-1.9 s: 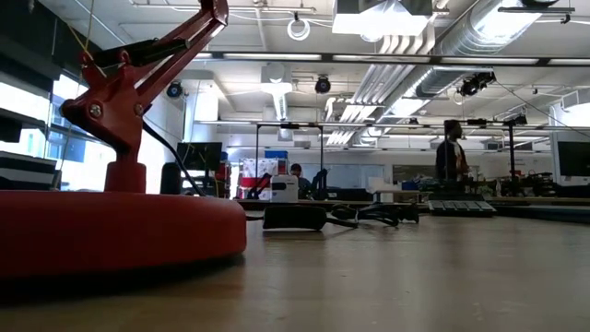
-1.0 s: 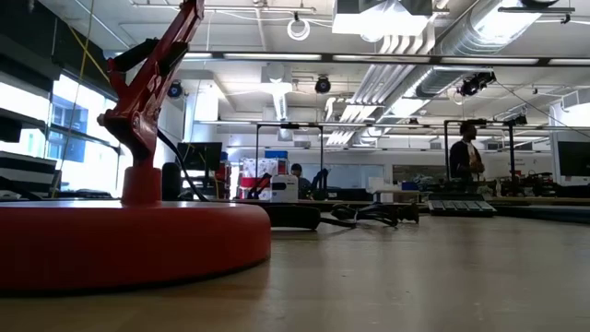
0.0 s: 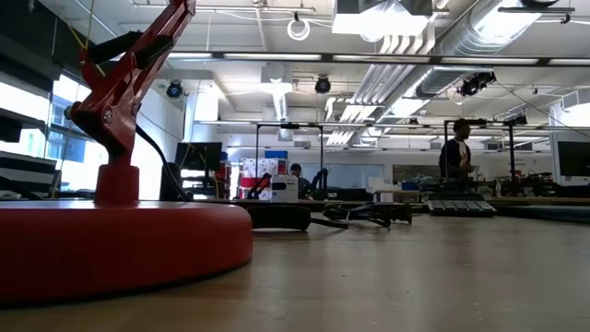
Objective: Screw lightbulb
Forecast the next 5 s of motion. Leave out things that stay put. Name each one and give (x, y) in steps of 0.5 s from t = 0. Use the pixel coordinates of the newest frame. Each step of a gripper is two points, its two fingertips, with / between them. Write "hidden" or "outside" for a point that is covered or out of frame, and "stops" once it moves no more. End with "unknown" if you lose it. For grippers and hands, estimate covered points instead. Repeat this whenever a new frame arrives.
red desk lamp: (120, 203) (123, 204) (138, 208) (155, 213) stops
black robot gripper: outside outside outside outside outside outside outside outside outside (251, 65)/(18, 47) (185, 96)/(0, 74)

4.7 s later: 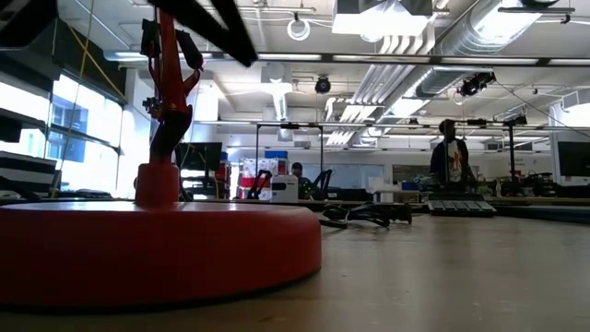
red desk lamp: (158, 214) (156, 211) (145, 204) (134, 201) (134, 201) (133, 200) (133, 197) (148, 201) stops
black robot gripper: (251, 65)/(18, 47) (181, 99)/(0, 79) (136, 102)/(24, 96) (77, 101)/(61, 108) outside outside outside outside outside (143, 11)/(95, 16) (78, 203)/(47, 218)

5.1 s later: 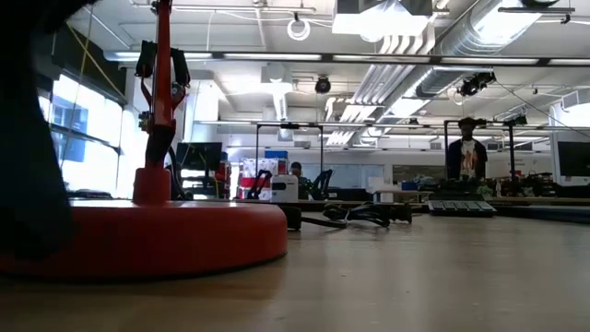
red desk lamp: (148, 201) (158, 195) (154, 189) stops
black robot gripper: (65, 242)/(37, 258) (114, 216)/(98, 227) outside outside outside outside outside outside outside outside outside

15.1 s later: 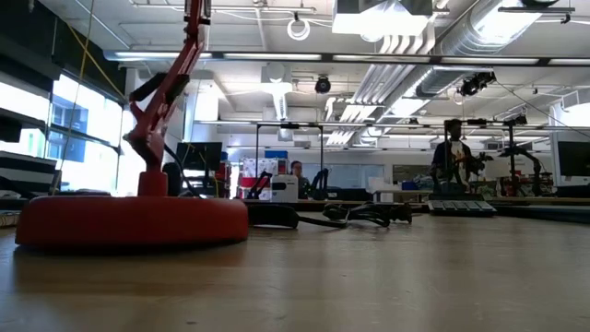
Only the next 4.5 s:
red desk lamp: (143, 182) (137, 181) (131, 181) (127, 182) (124, 182) (120, 182) (116, 183) (108, 184) (100, 185) (95, 186)
black power cord with switch: (304, 214) (300, 213) (298, 213) (298, 213) (298, 213) (298, 213) (298, 213) (295, 213) stops

